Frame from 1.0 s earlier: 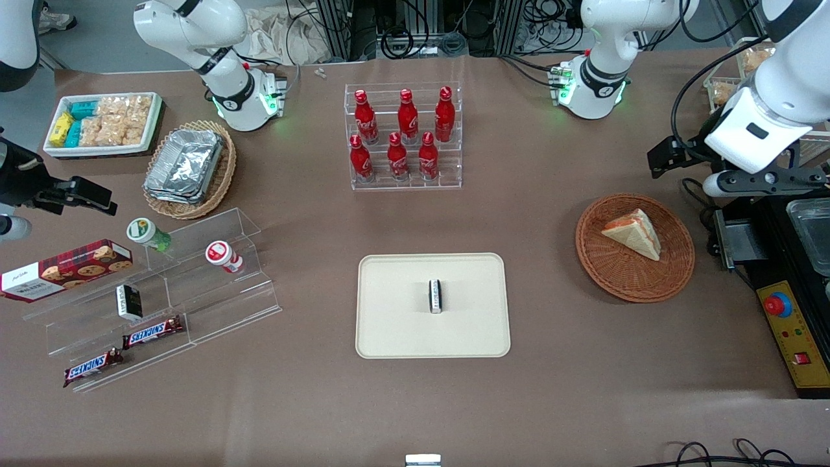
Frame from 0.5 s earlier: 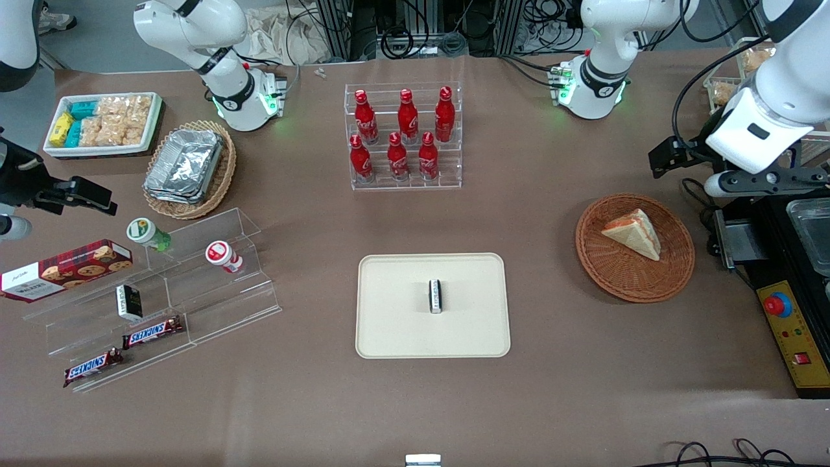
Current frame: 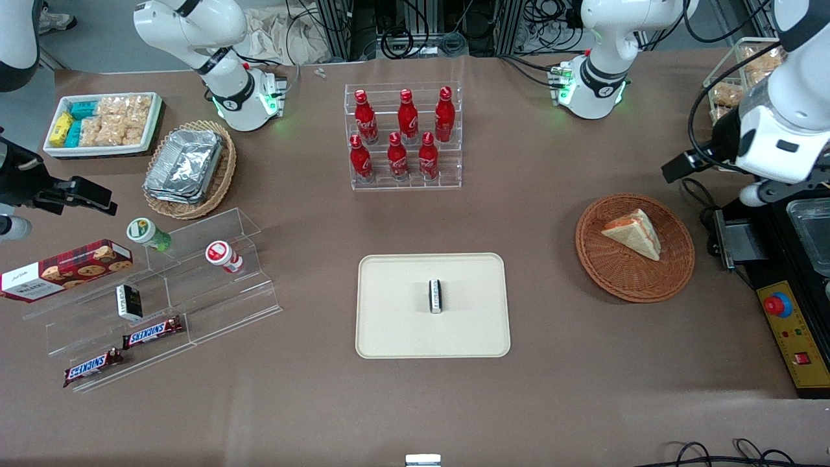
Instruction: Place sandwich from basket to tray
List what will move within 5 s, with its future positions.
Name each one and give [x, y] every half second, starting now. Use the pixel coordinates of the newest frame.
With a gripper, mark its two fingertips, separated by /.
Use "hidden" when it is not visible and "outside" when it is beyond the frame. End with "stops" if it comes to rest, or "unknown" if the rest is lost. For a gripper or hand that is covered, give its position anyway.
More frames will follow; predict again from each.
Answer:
triangular sandwich: [634, 233] [634, 233] [634, 233] [634, 233] [634, 234] [637, 232] [628, 216] [545, 239] hidden hidden hidden
gripper: [668, 180]/[715, 160] [670, 185]/[696, 154] [647, 221]/[662, 191] [636, 240]/[648, 210] [632, 241]/[640, 219] [639, 230]/[643, 222] [623, 205]/[631, 203] [530, 227]/[539, 228] [499, 275]/[507, 275] [486, 280]/[494, 280] [479, 284]/[501, 283]

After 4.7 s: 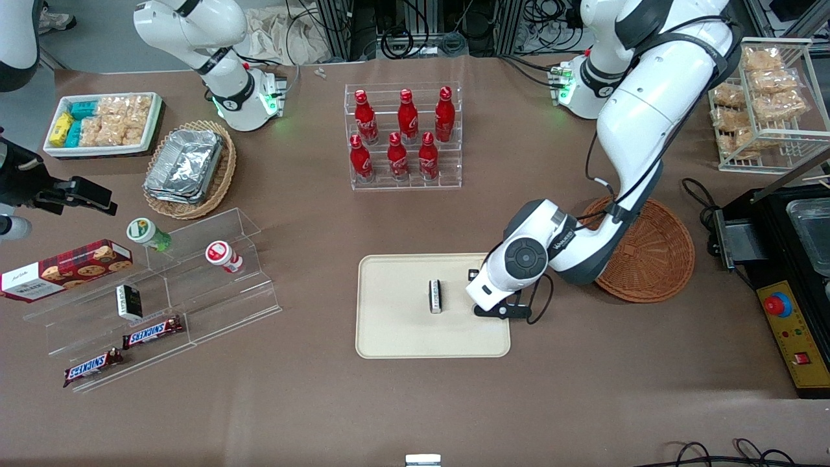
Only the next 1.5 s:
gripper: [485, 281]/[494, 282] [475, 279]/[509, 275] [525, 220]/[572, 216] [658, 183]/[709, 175]

